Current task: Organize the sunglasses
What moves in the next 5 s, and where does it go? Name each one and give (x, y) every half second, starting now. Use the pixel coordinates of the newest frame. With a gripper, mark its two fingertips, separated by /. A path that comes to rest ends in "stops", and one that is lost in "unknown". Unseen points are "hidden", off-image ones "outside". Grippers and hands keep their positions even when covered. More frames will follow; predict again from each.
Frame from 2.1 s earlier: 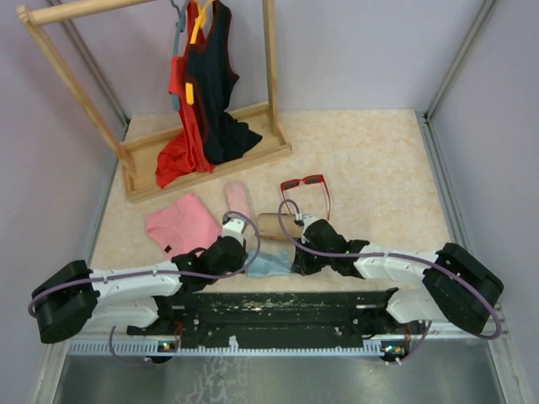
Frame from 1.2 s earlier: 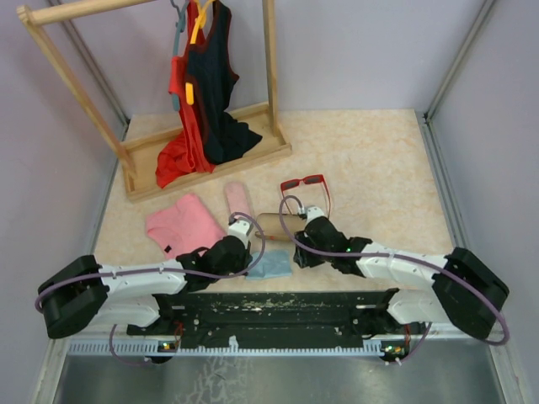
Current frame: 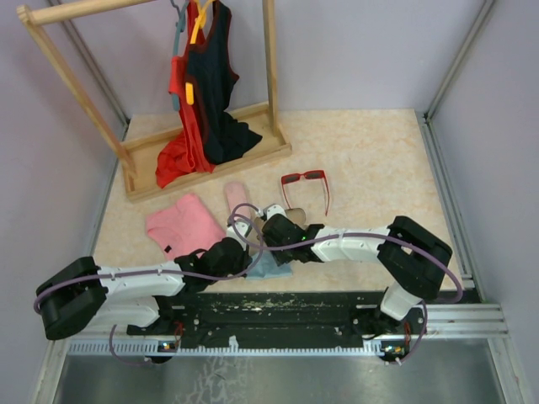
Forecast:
light blue cleaning cloth: (269, 264) (269, 264) (272, 266) (276, 267) (279, 268) (279, 277) (283, 271) (287, 264) (288, 264) (288, 267) (288, 271)
robot's left gripper: (251, 259)/(251, 259) (252, 259)/(252, 259) (258, 258)/(258, 258) (254, 255)/(254, 255) (256, 261)/(256, 261) (262, 259)/(262, 259) (264, 260)/(264, 260) (266, 244)/(266, 244) (269, 251)/(269, 251) (268, 259)/(268, 259) (269, 264)/(269, 264)
robot's right gripper: (277, 257)/(286, 251) (280, 253)/(281, 253) (283, 253)/(284, 253) (288, 252)/(288, 252) (296, 260)/(296, 260) (293, 275)/(294, 275) (300, 262)/(301, 262) (302, 244)/(302, 244) (303, 247)/(303, 247) (302, 252)/(303, 251) (302, 258)/(304, 258)

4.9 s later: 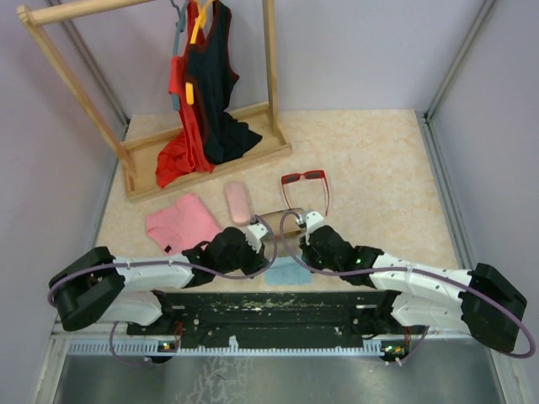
robot's left gripper: (269, 263)/(269, 263) (269, 267)/(269, 267) (270, 271)/(270, 271) (265, 272)/(270, 278) (254, 259)/(265, 265) (257, 258)/(268, 261) (258, 261)/(269, 263) (264, 262)/(274, 263) (270, 264)/(274, 265) stops
robot's right gripper: (302, 257)/(304, 257) (303, 264)/(306, 262) (302, 265)/(307, 263) (307, 273)/(315, 270) (310, 261)/(325, 259) (307, 260)/(320, 259) (304, 263)/(314, 263) stops

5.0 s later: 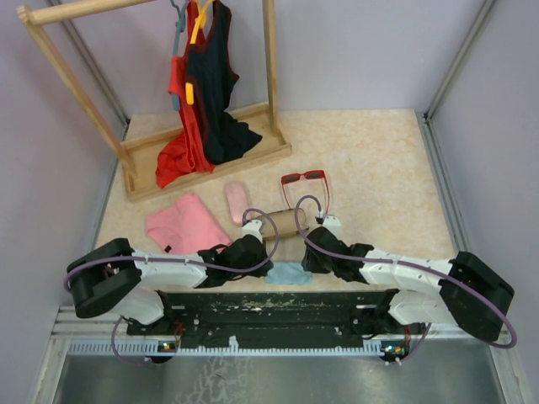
light blue cleaning cloth: (288, 274) (288, 274) (287, 260) (286, 246) (283, 233) (282, 227) (282, 225) stops
robot's left gripper: (272, 265)/(272, 265) (272, 265)/(272, 265) (272, 260)/(272, 260) (271, 243)/(271, 243) (265, 224)/(265, 224) (264, 223)/(264, 223) (267, 221)/(267, 221) (265, 219)/(265, 219) stops
robot's right gripper: (303, 263)/(310, 263) (306, 263)/(306, 263) (303, 255)/(303, 255) (299, 233)/(299, 233) (301, 218)/(302, 218) (297, 215)/(298, 215) (296, 211)/(296, 211) stops

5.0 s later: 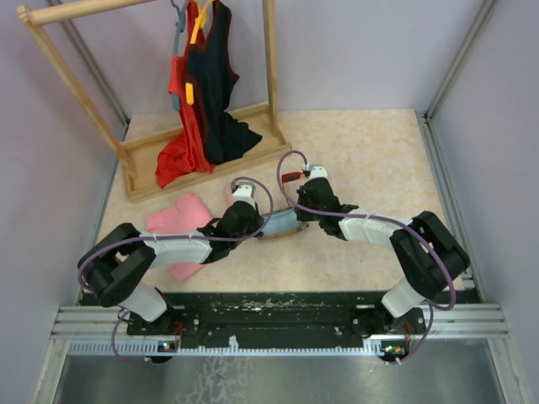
robot's left gripper: (261, 218)/(261, 218) (258, 218)/(263, 218) (256, 217)/(263, 218) (253, 215)/(264, 215) (244, 209)/(256, 209) (232, 215)/(245, 215) (229, 217)/(242, 217) stops
robot's right gripper: (296, 209)/(296, 209) (295, 210)/(298, 209) (293, 206)/(299, 206) (296, 204)/(304, 203) (302, 210)/(310, 208) (305, 215)/(313, 213) (306, 224)/(313, 223) (303, 231)/(310, 230) (326, 200)/(337, 200) (325, 186)/(332, 187) (330, 188)/(331, 188)

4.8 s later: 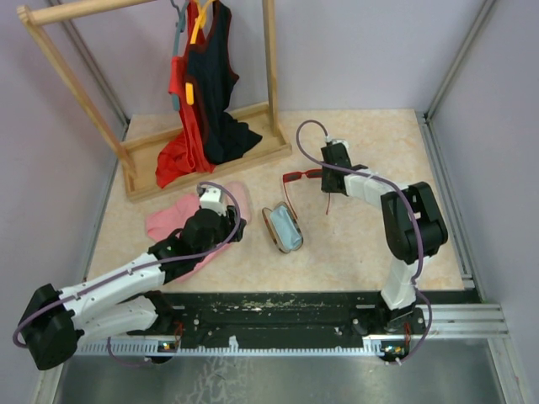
red sunglasses: (306, 187) (319, 201) (332, 215) (344, 228) (343, 228) (340, 230) (338, 232) (334, 233) stops
robot's left gripper: (229, 219)/(244, 220) (230, 219)/(245, 221) (250, 216)/(264, 220) (295, 200)/(308, 209) (312, 215)/(323, 224) (318, 217)/(323, 221) (319, 215)/(320, 217) (328, 211)/(328, 211) (323, 205)/(326, 211) (277, 174)/(288, 182) (239, 195)/(253, 201)
robot's right gripper: (328, 187)/(330, 187) (345, 201)/(345, 201) (359, 232)/(367, 236) (366, 212)/(375, 217) (380, 207)/(390, 212) (383, 208)/(393, 213) (385, 209)/(395, 213) (379, 213)/(389, 216) (376, 215)/(386, 218) (348, 223)/(360, 224) (343, 225)/(351, 223)

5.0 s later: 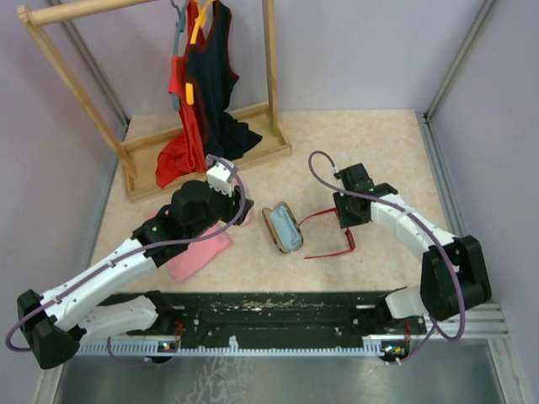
red sunglasses: (332, 233) (332, 233) (332, 233) (332, 233) (332, 233) (337, 225) (347, 211) (329, 200) (300, 208) (295, 200) (314, 192)
robot's left gripper: (239, 195)/(253, 202) (239, 196)/(253, 202) (239, 196)/(253, 203) (239, 196)/(253, 203) (239, 196)/(254, 203) (239, 196)/(254, 203) (241, 196)/(255, 202) (246, 162)/(261, 165) (267, 175)/(275, 178) (282, 187)/(287, 189) (287, 187)/(292, 189)
robot's right gripper: (343, 225)/(351, 223) (343, 224)/(349, 223) (345, 225)/(349, 224) (345, 227)/(348, 225) (346, 227)/(348, 227) (347, 227)/(347, 227) (368, 208)/(369, 208) (344, 193)/(344, 193) (317, 197)/(318, 196) (308, 191)/(309, 191) (303, 193)/(303, 193)

